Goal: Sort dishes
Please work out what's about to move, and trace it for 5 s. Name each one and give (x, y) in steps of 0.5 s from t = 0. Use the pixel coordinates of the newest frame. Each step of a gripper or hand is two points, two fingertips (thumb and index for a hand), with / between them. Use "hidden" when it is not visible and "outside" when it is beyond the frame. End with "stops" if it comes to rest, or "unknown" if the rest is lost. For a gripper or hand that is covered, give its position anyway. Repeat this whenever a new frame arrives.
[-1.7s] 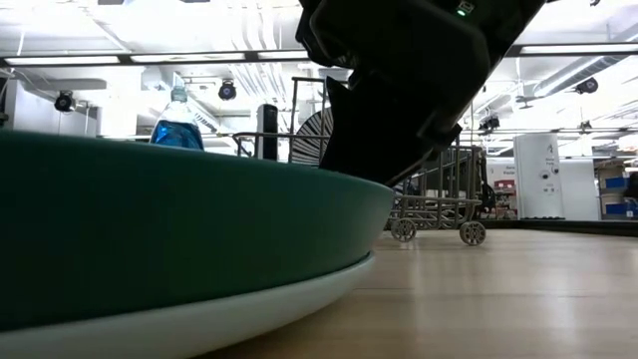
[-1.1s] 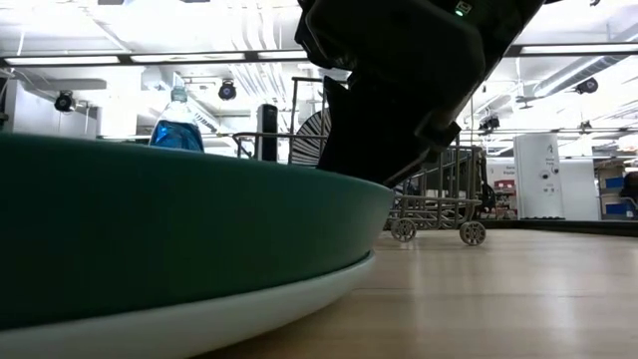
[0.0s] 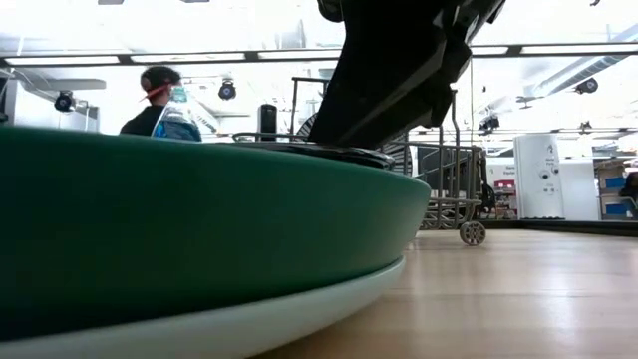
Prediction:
red plate with white flowers: (264, 163) hidden hidden hidden hidden (244, 165) (232, 148) (239, 115) (288, 73) (337, 32) (363, 23)
deep green plate: (189, 230) (192, 226) (196, 222) (199, 221) (204, 225) (209, 229) (209, 233) stops
white plate: (185, 304) (189, 303) (192, 302) (196, 301) (200, 302) (205, 303) stops
person's hand: outside outside outside outside outside (255, 112)/(256, 107) outside outside outside outside (247, 148)/(250, 143)
robot's left gripper: outside outside outside (10, 294)/outside (25, 284)/outside (43, 279)/(16, 297) (62, 232)/(40, 239) (62, 109)/(22, 95) outside outside outside
robot's right gripper: (317, 143)/(331, 160) (319, 80)/(332, 110) (355, 130)/(371, 153) (333, 135)/(362, 174) (307, 121)/(336, 178) (288, 164)/(306, 195) (289, 164)/(292, 170) (295, 88)/(295, 90) (318, 24)/(318, 25) outside (390, 2)/(390, 2)

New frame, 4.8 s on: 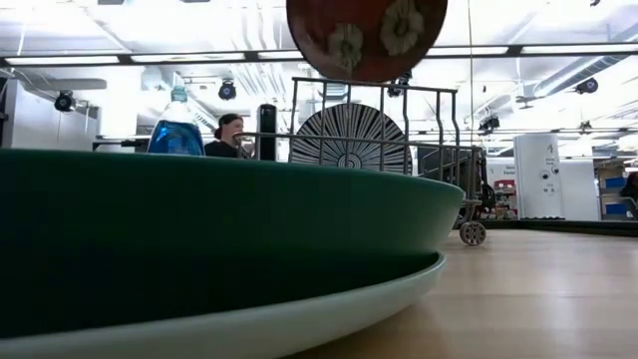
red plate with white flowers: (367, 7) (357, 46) (348, 85) (348, 84) (349, 85) (351, 92) (352, 98) (353, 101) (350, 119) (348, 139) (347, 151)
person's hand: (250, 149)/(254, 145) (241, 146)/(244, 142) (232, 144)/(234, 139) (256, 127)/(260, 121) (266, 128)/(270, 123) (267, 132)/(271, 128) outside outside outside outside outside
robot's left gripper: outside outside outside/(165, 3) (191, 24)/(196, 35) (199, 30)/(205, 40) stops
robot's right gripper: outside (376, 37)/(376, 37) (378, 58)/(378, 58) (378, 58)/(378, 58) (378, 60)/(378, 60) (379, 64)/(379, 64) (380, 68)/(380, 68) (380, 69)/(380, 69) (374, 100)/(374, 100) (370, 109)/(370, 109) (368, 122)/(368, 122)

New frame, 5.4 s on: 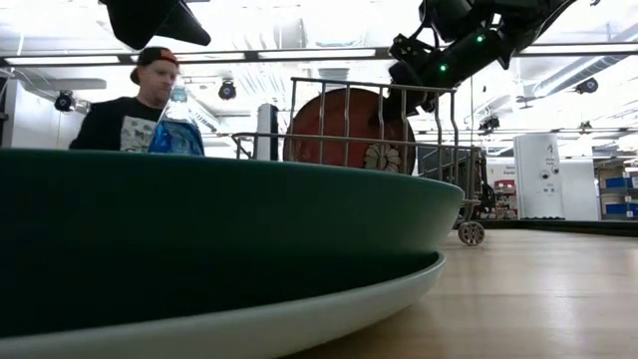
red plate with white flowers: (350, 153) (353, 157) (356, 162) (354, 165) (353, 167) stops
robot's right gripper: (370, 121)/(371, 121) (375, 128)/(376, 128) (376, 130)/(378, 130) (382, 126)/(385, 127) (387, 125)/(392, 126) (389, 127)/(394, 128) (396, 133)/(401, 134) (405, 139)/(410, 141) (408, 139)/(414, 140) (388, 123)/(389, 119) (376, 110)/(377, 107)

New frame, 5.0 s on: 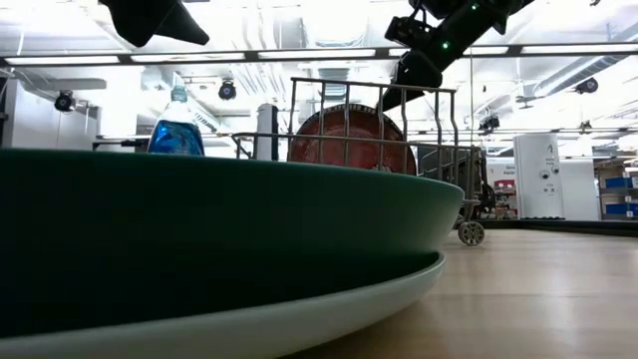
robot's left gripper: (199, 30)/(205, 40) (198, 29)/(204, 39) (197, 29)/(204, 39) (197, 29)/(204, 39) (202, 19)/(210, 29) (220, 44)/(230, 53) (261, 112)/(263, 120) (275, 56)/(275, 55) (285, 113)/(286, 114) (288, 128)/(292, 127) (287, 131)/(291, 130)
robot's right gripper: (376, 110)/(377, 107) (373, 123)/(374, 118) (372, 118)/(375, 113) (374, 121)/(376, 117) (382, 125)/(383, 122) (406, 120)/(408, 120) (421, 140)/(424, 141) (419, 149)/(422, 149) (420, 152)/(427, 150) (411, 146)/(419, 145) (409, 145)/(417, 145)

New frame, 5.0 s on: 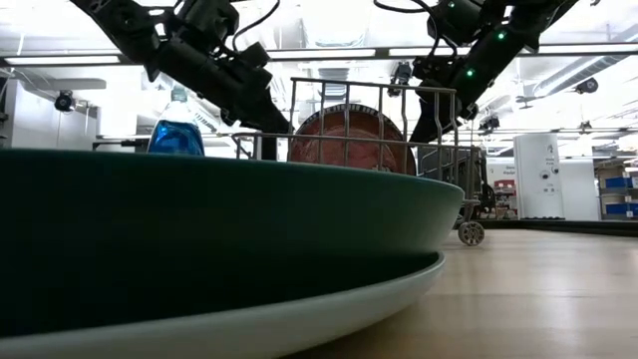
robot's left gripper: (287, 131)/(291, 130) (300, 157)/(305, 157) (297, 149)/(302, 148) (297, 138)/(301, 137) (283, 132)/(287, 132) (290, 144)/(296, 144) (294, 141)/(298, 142) (303, 142)/(307, 144) stops
robot's right gripper: (409, 145)/(417, 145) (410, 147)/(418, 146) (410, 147)/(418, 146) (410, 147)/(418, 146) (410, 147)/(418, 146) (409, 147)/(418, 146) (405, 143)/(413, 142) (404, 143)/(412, 142) (403, 142)/(410, 142) (403, 142)/(410, 142) (417, 132)/(424, 133)

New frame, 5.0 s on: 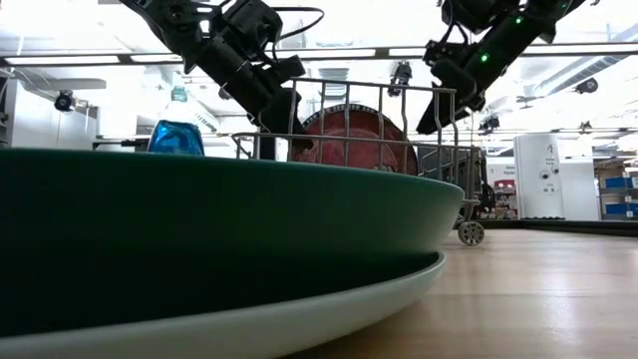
red plate with white flowers: (353, 172) (354, 172) (353, 172) (352, 170) (351, 169) (350, 168) (352, 163) (351, 156) (349, 153) stops
gray wire dish rack: (359, 168) (359, 168) (356, 168) (355, 168) (354, 168) (354, 169) (354, 169) (348, 167) stops
robot's left gripper: (305, 143)/(310, 145) (312, 161)/(317, 164) (313, 170)/(318, 173) (314, 169)/(318, 172) (317, 166)/(322, 168) (324, 159)/(329, 160) (326, 146)/(330, 147) (320, 122)/(323, 123) (328, 87)/(330, 86) (310, 89)/(312, 87) (307, 112)/(310, 112)
robot's right gripper: (417, 132)/(424, 133) (414, 139)/(421, 139) (408, 141)/(414, 139) (400, 147)/(407, 145) (397, 157)/(402, 155) (397, 153)/(398, 152) (402, 146)/(402, 146) (402, 141)/(402, 141) stops

